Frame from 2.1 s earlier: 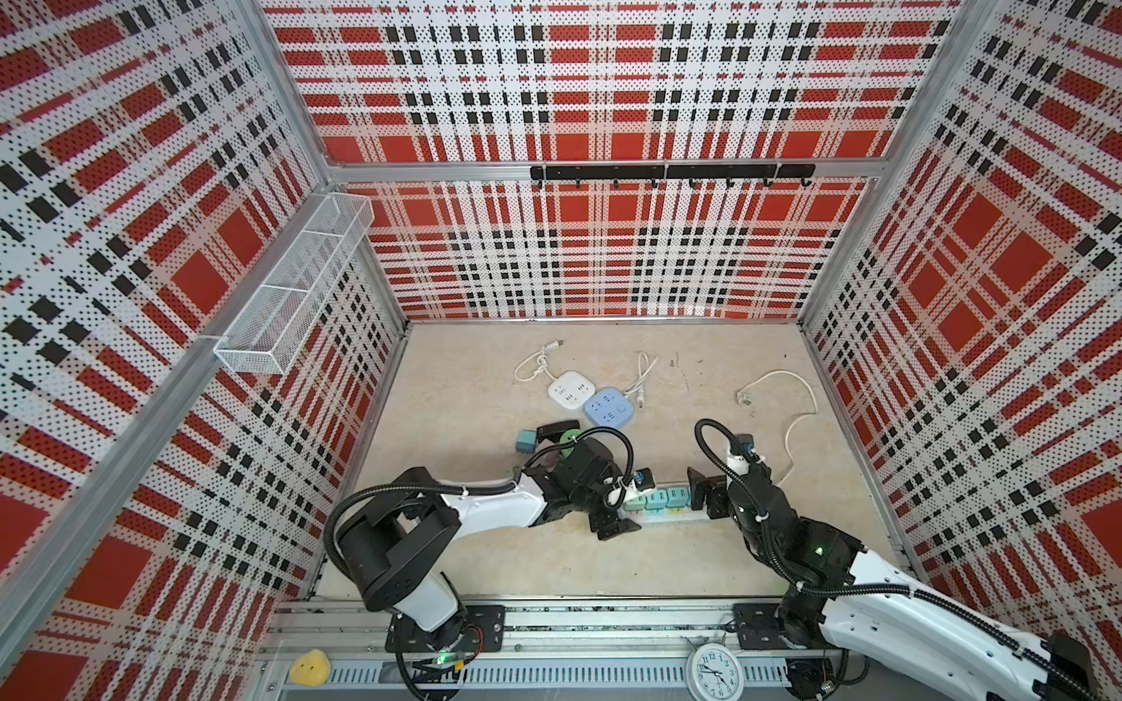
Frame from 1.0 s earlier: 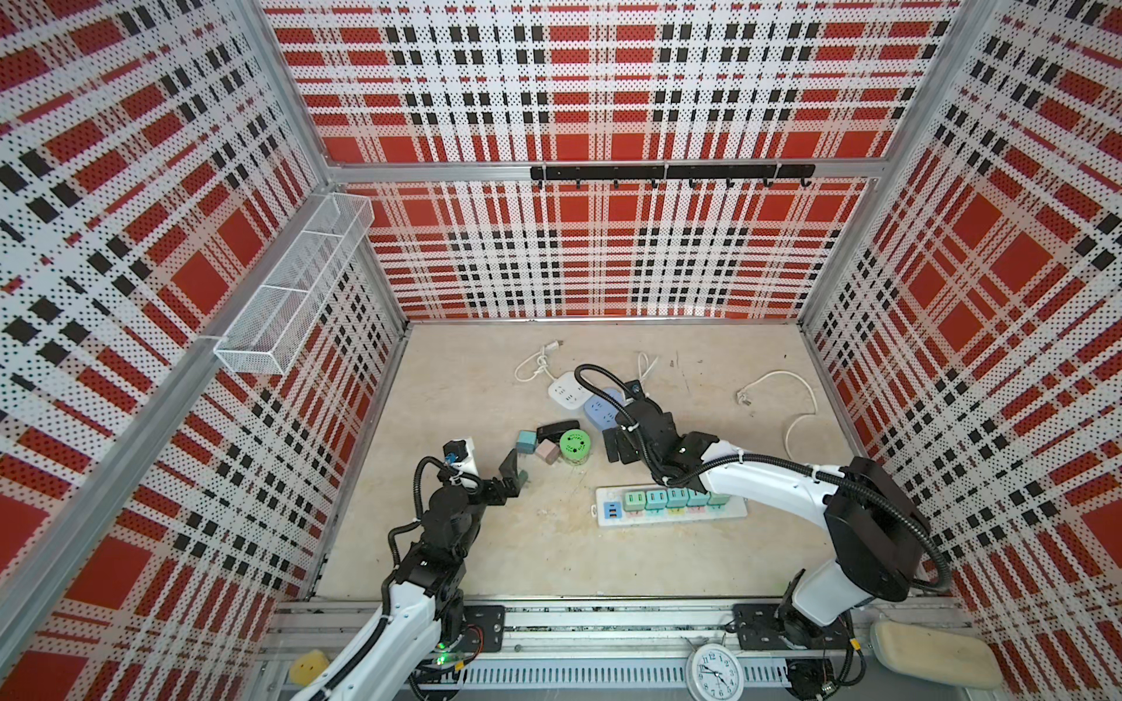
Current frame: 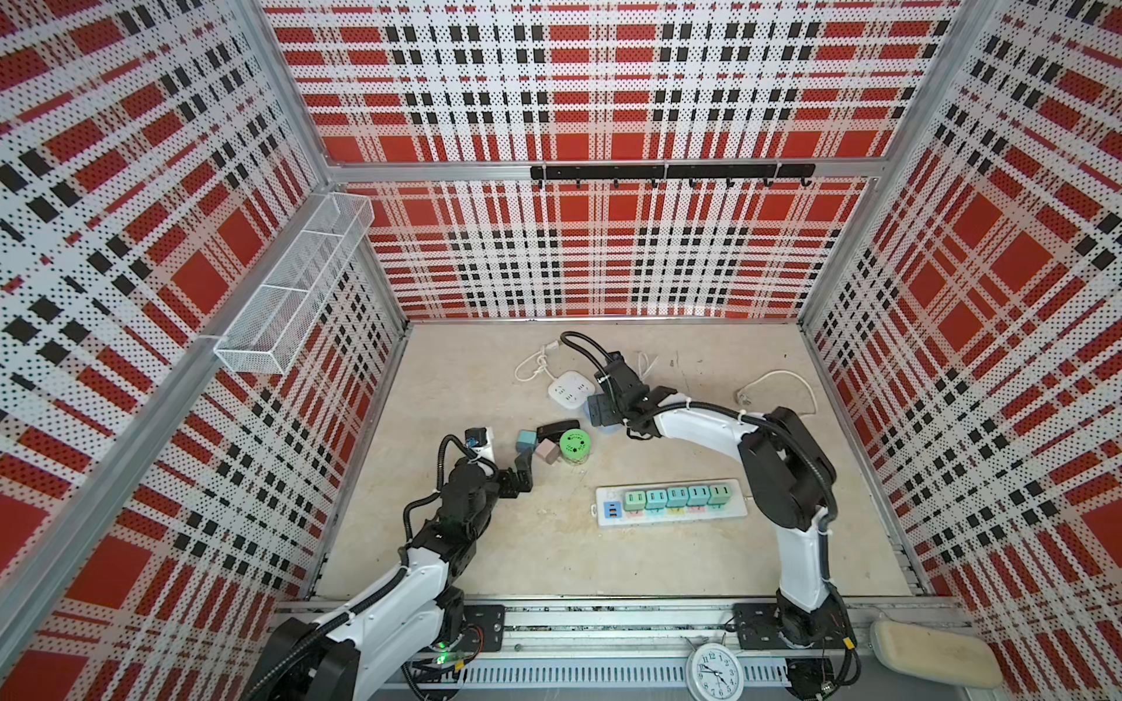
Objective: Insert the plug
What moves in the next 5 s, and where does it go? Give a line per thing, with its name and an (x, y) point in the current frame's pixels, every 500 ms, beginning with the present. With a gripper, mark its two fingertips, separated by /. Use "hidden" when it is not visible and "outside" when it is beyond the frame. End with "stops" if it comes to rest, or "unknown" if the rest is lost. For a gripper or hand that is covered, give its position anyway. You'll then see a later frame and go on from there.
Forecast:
blue square socket block: (608, 408) (607, 412) (619, 420) (635, 427) (637, 427) (634, 427) (620, 438) (614, 444) (612, 453) stops
robot's left gripper: (489, 451)/(529, 451) (489, 450)/(530, 451) (490, 450)/(530, 450) (491, 449)/(531, 450) (492, 449)/(532, 450) (492, 449)/(532, 451) (493, 449)/(533, 451) (492, 449)/(532, 450) (489, 448)/(530, 448) (460, 457)/(500, 443) (443, 465)/(482, 444)
robot's right gripper: (597, 406)/(634, 398) (593, 391)/(630, 384) (606, 404)/(642, 396) (622, 422)/(660, 413) (630, 387)/(663, 386) (618, 393)/(640, 393) (606, 402)/(614, 402) (607, 405)/(610, 405) (602, 415)/(619, 417) (561, 434)/(581, 427) (541, 469)/(557, 460)

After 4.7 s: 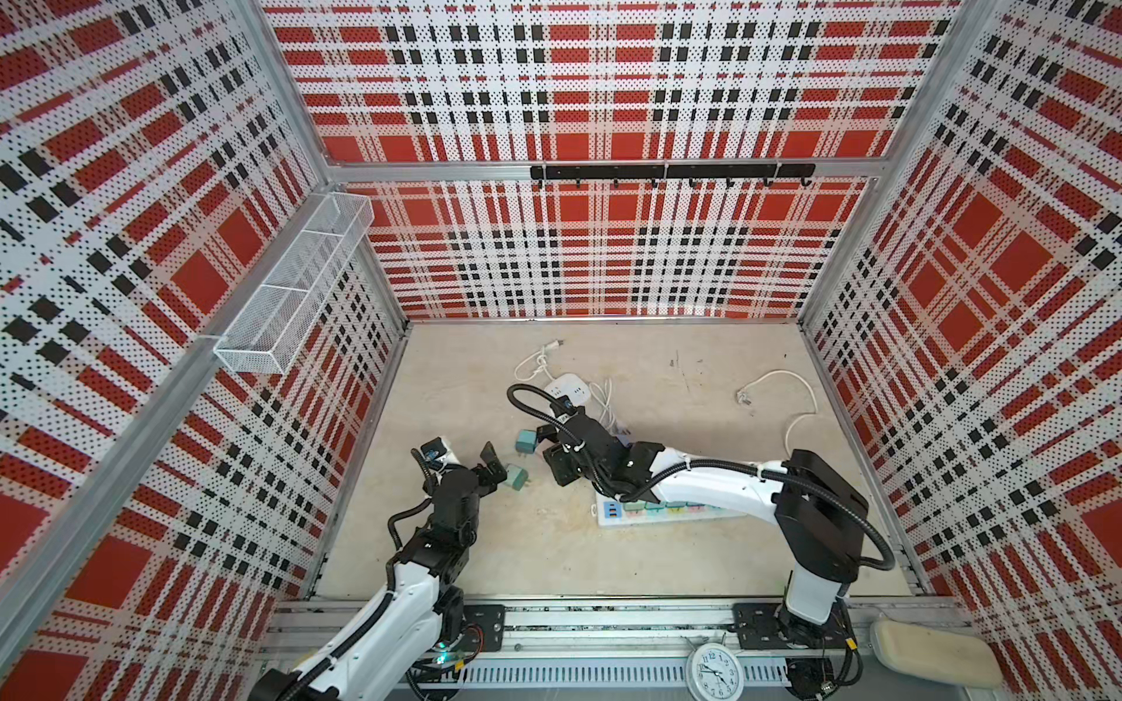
pink plug: (547, 450) hidden hidden hidden hidden hidden (612, 449) (607, 450) (600, 453) stops
robot's left gripper: (450, 464)/(489, 445) (440, 467)/(479, 445) (440, 468)/(479, 446) (441, 469)/(479, 446) (449, 467)/(488, 448) (451, 462)/(490, 445) (495, 441)/(528, 441) (570, 455)/(598, 479) (571, 446)/(600, 465) (581, 453)/(603, 468) (597, 452)/(610, 461)
robot's right gripper: (546, 452)/(563, 444) (539, 468)/(558, 458) (540, 465)/(567, 451) (537, 460)/(555, 450) (547, 470)/(561, 461) (577, 457)/(591, 444) (599, 456)/(613, 442) (601, 460)/(614, 444) (592, 470)/(604, 452) stops

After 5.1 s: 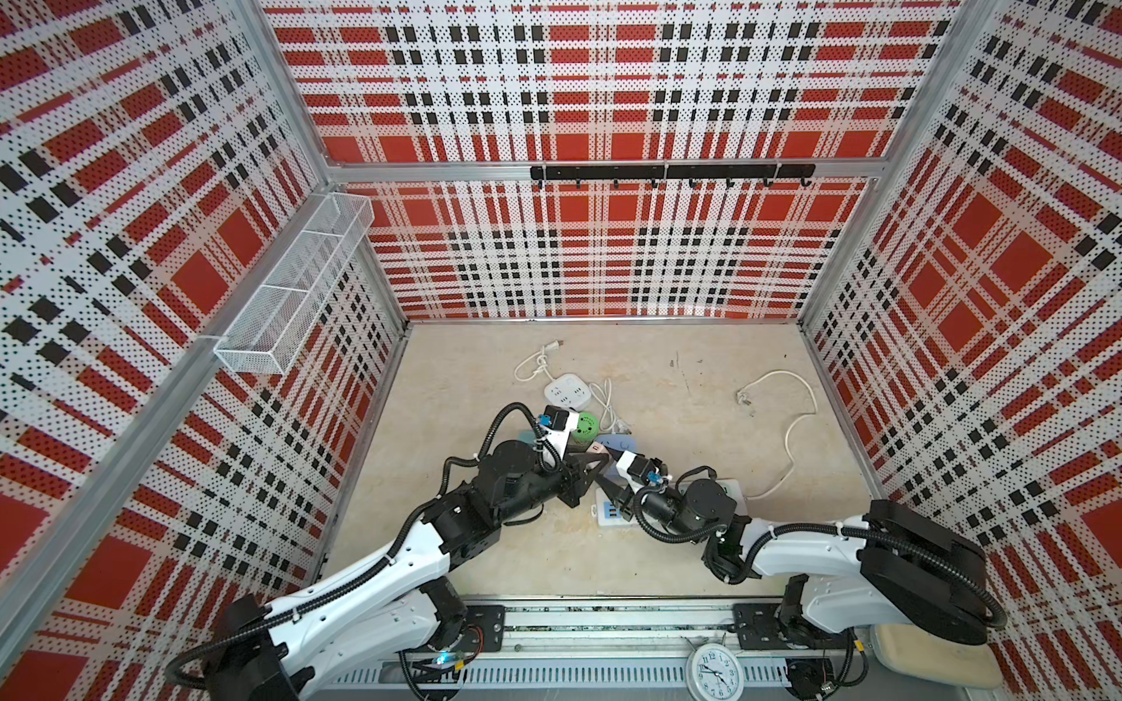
pink plug: (596, 454) (599, 460) (602, 465) (612, 452) (621, 445) (625, 448) stops
robot's left gripper: (598, 453)/(607, 458) (583, 436)/(592, 441) (606, 459)/(611, 471) (620, 443)/(623, 454) (626, 444)/(629, 454) (631, 445)/(633, 455) stops
robot's right gripper: (587, 472)/(599, 453) (596, 480)/(629, 440) (690, 416)/(734, 408) (712, 432)/(755, 435) stops

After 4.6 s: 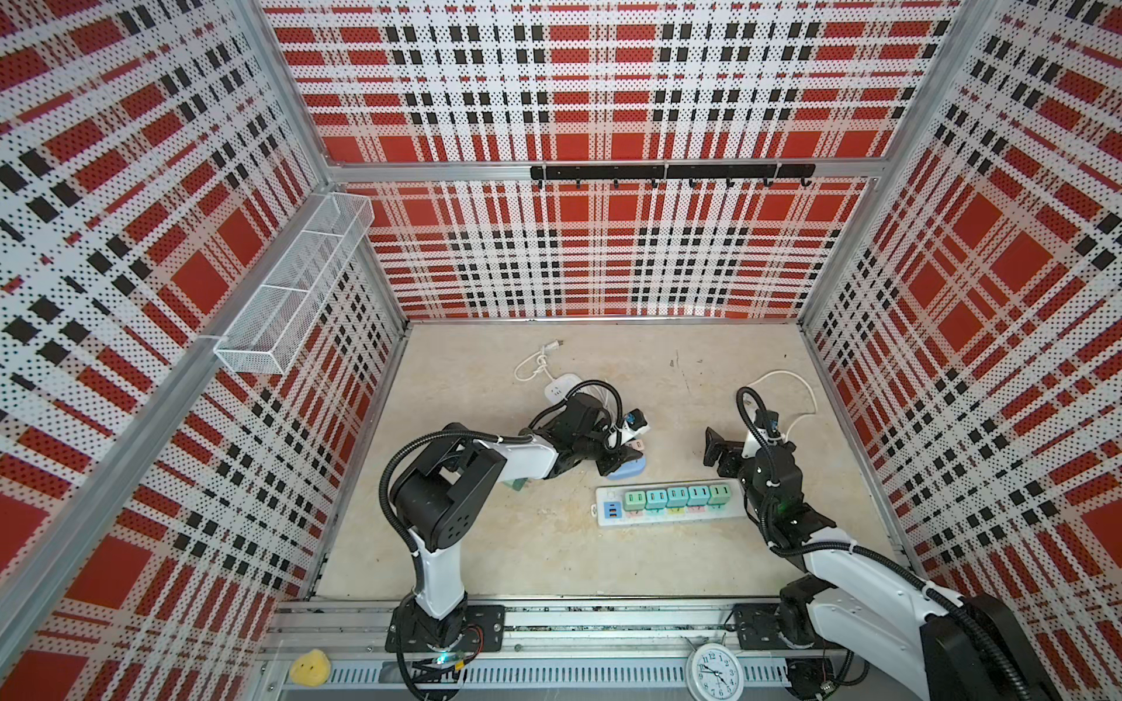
light green plug: (515, 477) (515, 477) (515, 477) (515, 477) (515, 477) (515, 477) hidden hidden hidden hidden (591, 466)
robot's left gripper: (637, 445)/(640, 455) (630, 444)/(639, 465) (584, 401)/(614, 437) (473, 443)/(515, 447) (454, 464)/(495, 452) (455, 470)/(494, 456) (440, 477)/(477, 455) (433, 485)/(465, 456) (431, 484)/(463, 454) (448, 474)/(484, 454) (465, 463)/(496, 451)
robot's right gripper: (709, 430)/(751, 433) (710, 430)/(752, 433) (710, 430)/(752, 434) (707, 434)/(748, 436) (675, 428)/(711, 423) (544, 463)/(574, 436) (509, 478)/(534, 453) (502, 491)/(521, 472) (506, 487)/(518, 475) (530, 494)/(542, 481) (567, 475)/(579, 461)

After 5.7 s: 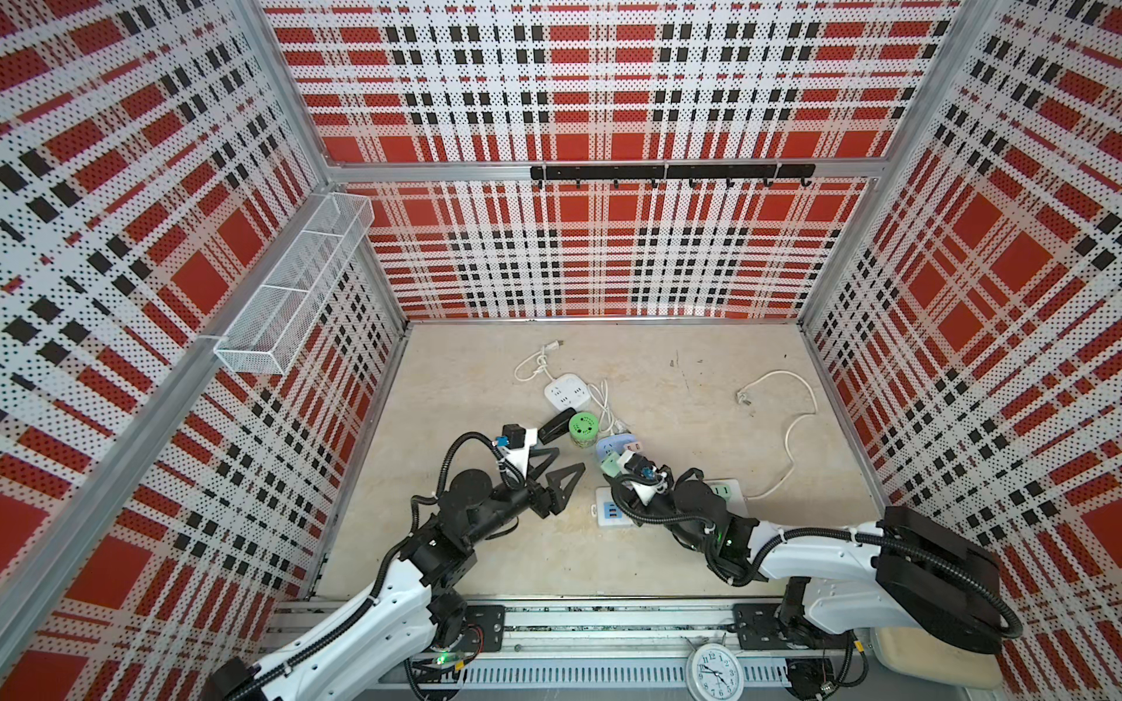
light green plug: (612, 466) (615, 466) (611, 464) (590, 457) (559, 457) (584, 470) (611, 467) (614, 458) (613, 449) (615, 450) (620, 455)
robot's left gripper: (557, 450)/(580, 464) (586, 452)/(609, 468) (609, 453)/(620, 461) (592, 433)/(599, 439) (558, 450)/(567, 457) (589, 471)/(595, 481) (619, 467)/(624, 477) (616, 455)/(621, 464) (616, 445)/(622, 454) (618, 445)/(624, 454) (623, 452)/(628, 462)
robot's right gripper: (605, 475)/(618, 459) (602, 476)/(615, 459) (600, 475)/(613, 458) (587, 465)/(623, 433) (602, 415)/(633, 403) (601, 416)/(631, 406) (609, 410)/(642, 402) (663, 412)/(700, 412) (686, 414)/(725, 417) stops

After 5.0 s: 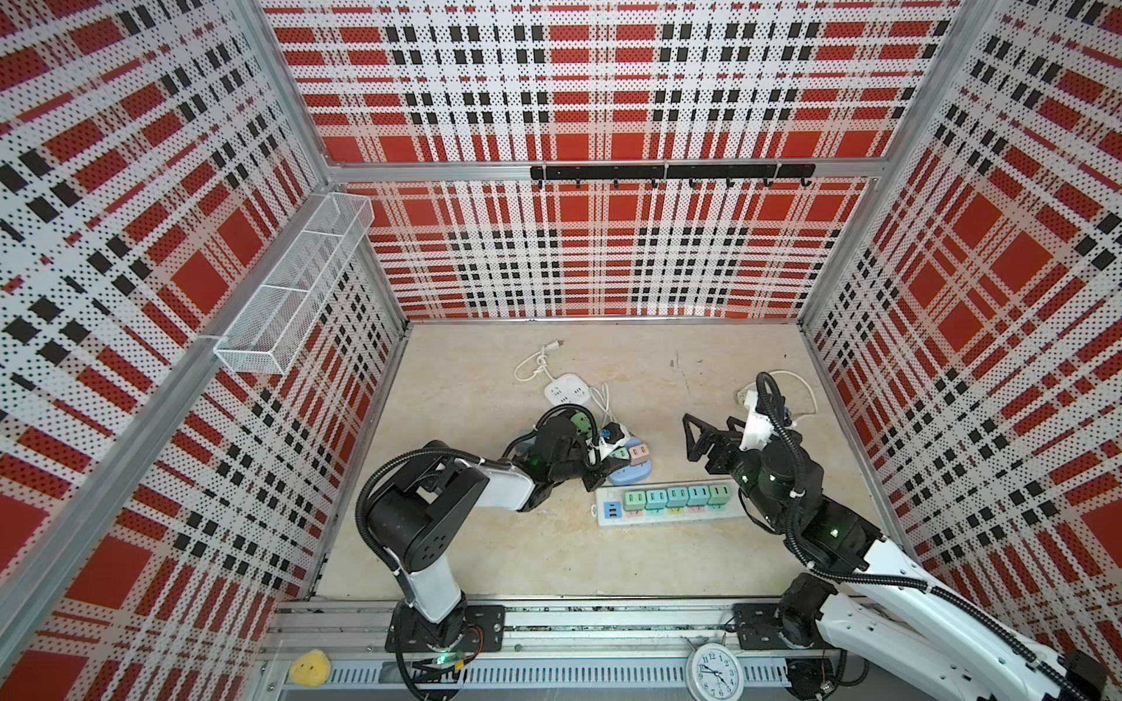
white square socket block: (566, 393) (566, 393) (566, 393) (566, 393) (566, 393) (566, 393) (566, 393) (566, 393) (564, 394) (545, 402) (521, 415)
robot's left gripper: (624, 452)/(628, 462) (635, 451)/(639, 461) (640, 452)/(644, 461) (644, 449)/(649, 460) (625, 420)/(648, 455) (508, 405)/(542, 403) (499, 411)/(532, 403) (517, 391)/(546, 380) (527, 394)/(554, 383) (517, 401)/(543, 388) (485, 423)/(510, 404)
robot's right gripper: (687, 416)/(727, 419) (685, 416)/(725, 419) (686, 417)/(726, 421) (689, 418)/(729, 422) (692, 418)/(733, 422) (629, 389)/(660, 388) (566, 370)/(593, 366) (567, 371)/(593, 368) (555, 386)/(577, 388) (541, 396)/(560, 396) (511, 422)/(529, 417)

